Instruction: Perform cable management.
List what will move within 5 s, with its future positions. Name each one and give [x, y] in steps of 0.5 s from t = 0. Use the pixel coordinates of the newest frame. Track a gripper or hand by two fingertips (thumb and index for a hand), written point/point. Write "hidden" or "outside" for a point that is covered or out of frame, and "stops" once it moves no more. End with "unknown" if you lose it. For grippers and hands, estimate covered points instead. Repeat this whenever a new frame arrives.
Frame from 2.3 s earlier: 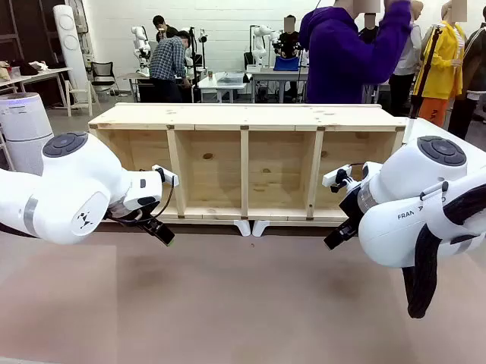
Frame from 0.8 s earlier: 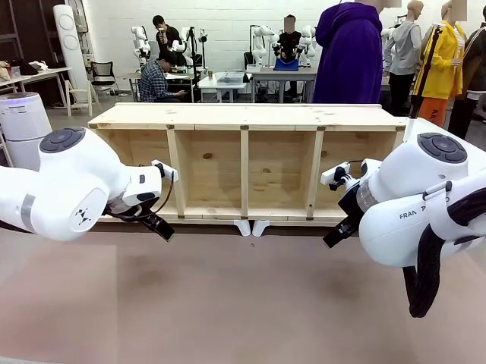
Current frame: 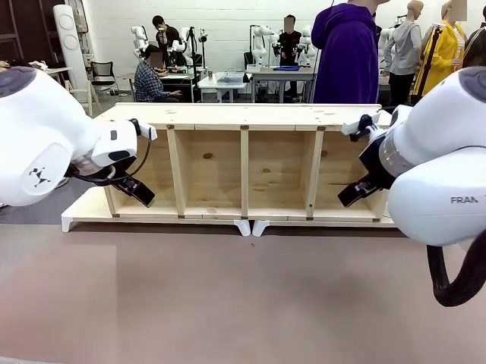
left gripper: [151, 205]/[150, 203] [137, 175]/[136, 174] [106, 146]/[104, 145] [111, 150]/[109, 149] stops
right gripper: [342, 202]/[344, 204] [349, 185]/[352, 188] [371, 168]/[374, 171] stops

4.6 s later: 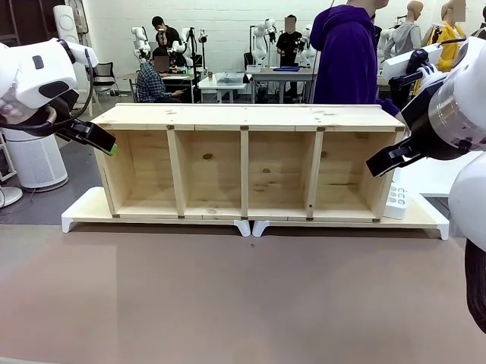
black power cord with plug: hidden hidden hidden hidden hidden [166, 93] [117, 70] hidden hidden hidden hidden
hand on the left: outside outside [406, 98]/[409, 103] [369, 95]/[372, 102] [293, 99]/[289, 104] [172, 88]/[166, 92] [110, 64]/[105, 69] outside outside outside outside

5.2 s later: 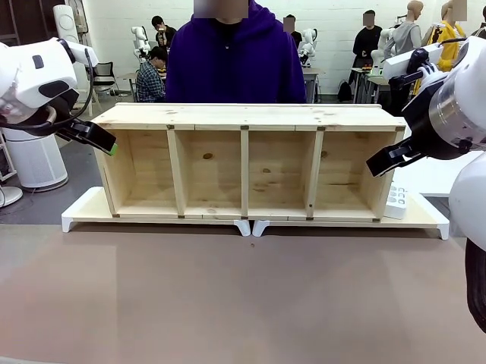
right gripper: [370, 168]/[372, 172] [370, 168]/[372, 172] [370, 168]/[372, 172] [370, 168]/[372, 172] [370, 168]/[372, 172] [370, 168]/[372, 172] [370, 168]/[372, 172] [365, 170]/[371, 172] [343, 176]/[365, 169] [321, 183]/[358, 167] [281, 192]/[316, 179]

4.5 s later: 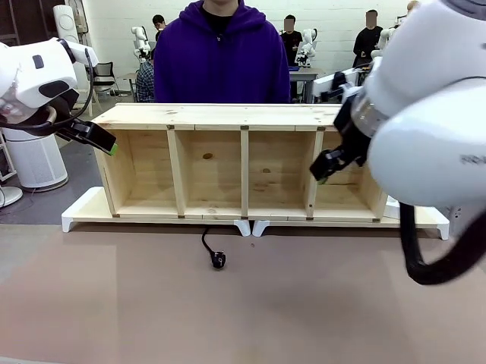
right gripper: [321, 183]/[358, 167] [281, 192]/[316, 179] [240, 202]/[273, 192] [224, 219]/[257, 211] [204, 240]/[236, 233] [201, 243]/[234, 234] [198, 245]/[231, 235] [198, 252]/[230, 241] [198, 261]/[230, 250] [199, 270]/[230, 258] [202, 269]/[226, 260]

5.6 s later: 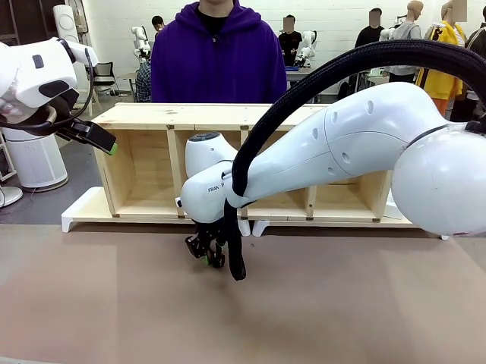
black power cord with plug: [212, 252] [214, 252] [214, 252] [213, 252] [214, 255] [223, 263] [233, 272] [239, 277] [247, 280] [267, 268] [304, 243]
right gripper: [207, 265]/[219, 260] [210, 263]/[215, 260] [210, 263]/[215, 260] [209, 264]/[214, 261] [210, 271]/[216, 268] [227, 283]/[233, 280] [245, 299]/[251, 295] [255, 311]/[261, 308] [267, 319]/[273, 315] [300, 302]/[307, 299] [364, 271]/[370, 268]

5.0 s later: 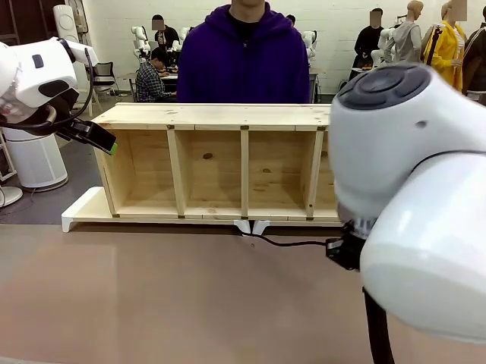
black power cord with plug: [304, 243] [325, 228] [341, 216] [349, 211] [355, 208] [360, 205] [363, 192] [358, 182] [357, 181] [356, 185] [356, 189]
right gripper: [364, 271]/[370, 268] [402, 242]/[408, 238] [434, 220]/[440, 217] [452, 208]/[457, 206] [463, 198]/[468, 197] [473, 189]/[479, 188] [469, 166]/[475, 165] [460, 151]/[466, 150] [456, 147]/[462, 146] [448, 145]/[454, 144] [442, 143]/[447, 143]

